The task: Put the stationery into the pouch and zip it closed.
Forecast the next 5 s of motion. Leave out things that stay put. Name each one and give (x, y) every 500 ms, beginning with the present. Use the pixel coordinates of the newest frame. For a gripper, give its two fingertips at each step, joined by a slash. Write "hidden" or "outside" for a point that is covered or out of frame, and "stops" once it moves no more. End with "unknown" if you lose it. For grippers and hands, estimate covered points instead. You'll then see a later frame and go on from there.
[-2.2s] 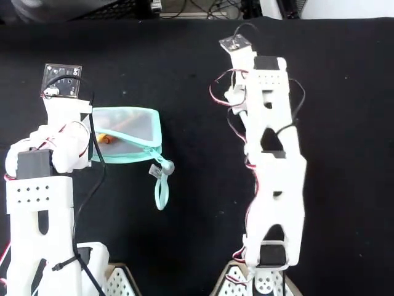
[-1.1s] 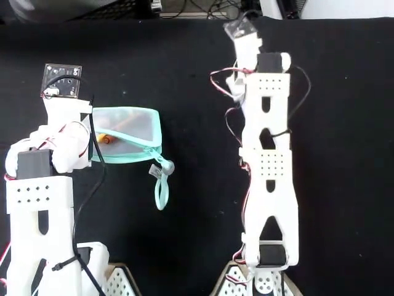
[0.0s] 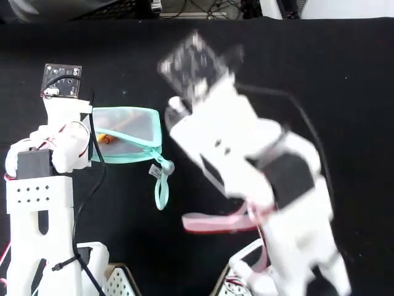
white pen: (180, 109) (151, 129) (123, 150) (120, 147) (123, 138) (126, 129) (128, 129) (129, 129) (130, 128) (130, 125) (128, 124)
right gripper: (167, 111)/(180, 101) (136, 134)/(146, 122) (104, 158)/(112, 143) (113, 160)/(121, 142) (132, 157)/(142, 137) (151, 154)/(162, 131) (155, 157)/(163, 140) (159, 160)/(165, 149) (163, 160)/(166, 153) (165, 146)/(169, 140) (165, 131)/(170, 124)

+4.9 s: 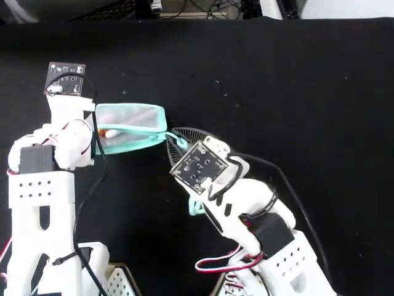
teal mesh zipper pouch: (126, 128) (114, 125) (106, 123) (118, 122) (128, 121) (126, 126) (125, 128) (127, 125) (128, 125) (150, 119) (193, 126)
white pen: (130, 123) (117, 128) (105, 122) (121, 131) (134, 138) hidden hidden hidden hidden hidden (188, 133)
yellow pen: (119, 124) (107, 129) (98, 126) (116, 134) (130, 139) hidden hidden hidden hidden (142, 137) (179, 133)
brown pen: (120, 126) (110, 128) (95, 129) (116, 138) (132, 143) (128, 133) hidden hidden hidden hidden (183, 137)
left gripper: (91, 126)/(95, 130) (69, 120)/(76, 123) (34, 117)/(56, 116) (66, 121)/(92, 122) (89, 125)/(117, 126) (74, 128)/(104, 125) (98, 146)/(130, 154) (123, 163)/(161, 183) (110, 130)/(146, 140) (96, 126)/(129, 135) (87, 131)/(127, 134)
right gripper: (167, 136)/(171, 129) (158, 112)/(164, 104) (153, 97)/(159, 90) (150, 91)/(156, 85) (145, 91)/(151, 84) (132, 111)/(136, 105) (127, 118)/(132, 112) (139, 107)/(143, 100) (139, 107)/(144, 100) (124, 142)/(128, 134) (148, 138)/(156, 131)

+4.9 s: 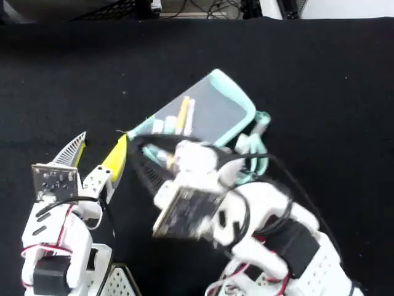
teal mesh zipper pouch: (193, 126) (193, 126) (193, 126) (193, 126) (193, 126) (170, 126) (147, 126) (129, 126) (127, 125) (119, 132) (111, 128)
white pen: (187, 133) (191, 135) (192, 135) (192, 135) (192, 135) (170, 132) (149, 128) (135, 126) hidden hidden hidden
yellow pen: (179, 133) (179, 134) (179, 135) (179, 135) (179, 135) (161, 132) (142, 130) (129, 127) (126, 125) hidden hidden
brown pen: (182, 137) (184, 138) (185, 138) (185, 138) (185, 138) (166, 132) (147, 126) (135, 122) hidden hidden hidden
left gripper: (86, 131)/(126, 134) (91, 130)/(129, 133) (92, 129)/(129, 133) (92, 129)/(129, 133) (92, 129)/(129, 133) (108, 137)/(144, 145) (124, 144)/(159, 158) (124, 144)/(157, 161) (102, 136)/(138, 150) (96, 135)/(130, 144) (94, 138)/(105, 139)
right gripper: (128, 143)/(134, 136) (229, 118)/(247, 111) (255, 108)/(271, 104) (260, 107)/(268, 105) (260, 102)/(268, 99) (215, 105)/(222, 101) (169, 108)/(176, 102) (136, 112)/(142, 106) (123, 124)/(128, 117) (112, 132)/(117, 123) (111, 141)/(120, 121)

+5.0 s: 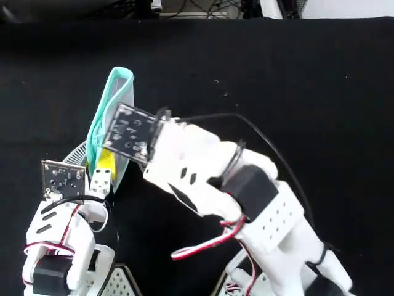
teal mesh zipper pouch: (111, 128) (110, 128) (119, 127) (121, 126) (136, 130) (140, 131) (141, 131) (141, 131) (141, 131) (141, 131) (145, 128)
white pen: hidden (123, 131) (125, 130) (126, 129) (135, 129) (138, 128) stops
left gripper: (94, 138)/(105, 139) (90, 139)/(102, 138) (101, 141)/(111, 144) (103, 141)/(115, 141) (119, 144)/(130, 147) (125, 145)/(136, 149) (125, 145)/(138, 147) (126, 145)/(139, 147) (126, 145)/(139, 147) (126, 145)/(139, 147) (128, 146)/(141, 149)
right gripper: (111, 141)/(120, 121) (127, 166)/(149, 123) (114, 144)/(140, 113) (118, 137)/(141, 111) (131, 147)/(152, 116) (132, 153)/(152, 123) (141, 144)/(163, 112) (143, 142)/(161, 115) (142, 142)/(155, 122) (141, 142)/(148, 130) (153, 131)/(161, 117)

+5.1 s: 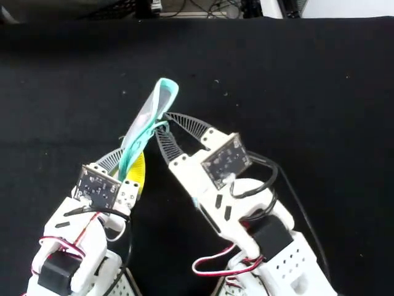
teal mesh zipper pouch: (147, 128) (151, 122) (151, 122) (149, 125) (145, 128) (141, 125) (137, 119) (136, 118) (136, 116) stops
left gripper: (129, 147)/(142, 150) (134, 146)/(144, 151) (136, 145)/(145, 151) (131, 142)/(145, 148) (124, 138)/(144, 144) (121, 134)/(139, 139) (119, 130)/(130, 134) (118, 130)/(128, 135) (118, 130)/(128, 133) stops
right gripper: (156, 128)/(164, 113) (170, 112)/(179, 99) (169, 112)/(179, 99) (166, 115)/(174, 102) (162, 118)/(169, 106) (159, 119)/(166, 108) (156, 117)/(164, 109) (155, 116)/(163, 108) (154, 92)/(162, 84) (157, 61)/(165, 54) (164, 39)/(172, 33)

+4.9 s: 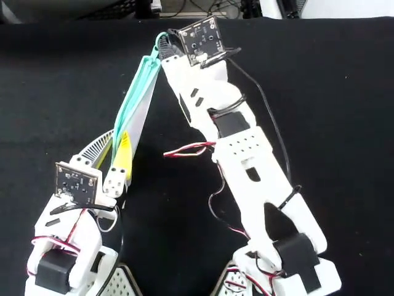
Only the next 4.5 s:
teal mesh zipper pouch: (135, 114) (139, 116) (131, 116) (101, 121) (70, 118) (115, 109) (137, 112) (154, 122) (162, 143) (169, 159)
white pen: hidden hidden hidden (112, 131) (73, 129) (95, 117) hidden hidden hidden (180, 172)
yellow pen: hidden hidden hidden (115, 133) hidden hidden hidden hidden hidden (156, 164)
brown pen: hidden hidden hidden (119, 134) hidden hidden hidden hidden hidden (161, 171)
left gripper: (116, 129)/(126, 130) (117, 131)/(127, 133) (114, 131)/(124, 133) (76, 129)/(89, 128) (56, 124)/(69, 122) (116, 106)/(127, 107) (160, 107)/(170, 109) (169, 110)/(181, 111) (127, 114)/(143, 113) (92, 117)/(113, 115)
right gripper: (160, 36)/(168, 30) (179, 49)/(188, 43) (148, 86)/(167, 69) (193, 115)/(221, 101) (242, 140)/(268, 136) (241, 150)/(266, 146) stops

